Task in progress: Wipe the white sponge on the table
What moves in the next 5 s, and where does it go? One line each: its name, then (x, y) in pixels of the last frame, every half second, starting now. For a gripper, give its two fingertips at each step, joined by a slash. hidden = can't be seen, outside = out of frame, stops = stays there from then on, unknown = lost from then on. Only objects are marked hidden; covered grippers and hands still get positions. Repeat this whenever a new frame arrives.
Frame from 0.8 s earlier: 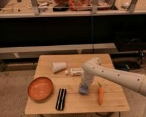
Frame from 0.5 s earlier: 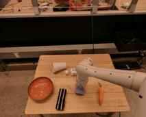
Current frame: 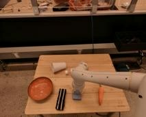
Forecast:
blue-gray sponge: (77, 96) (79, 101) (80, 104) (81, 103) (85, 99) (89, 94) (88, 91) (83, 89) (79, 91) (77, 96) (78, 101)
robot's right gripper: (78, 94)/(74, 94) (78, 101)/(74, 101) (82, 102)/(78, 102) (83, 101)/(80, 101) (92, 99)/(89, 98) (93, 93)/(90, 92) (90, 90)/(87, 89) (84, 88)/(82, 87) (80, 89)/(78, 88) (77, 94)/(74, 94) (78, 100)/(76, 100)

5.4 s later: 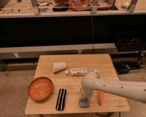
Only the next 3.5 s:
blue-gray sponge: (84, 103) (89, 101) (89, 92) (85, 91) (79, 90) (77, 95) (81, 100) (84, 104)
robot's right gripper: (85, 101)/(83, 101) (90, 98)/(88, 98) (90, 91)/(88, 90) (87, 87)/(85, 86) (80, 89)/(78, 88) (78, 93)/(75, 93) (78, 101)/(76, 101) (87, 102)/(84, 102)

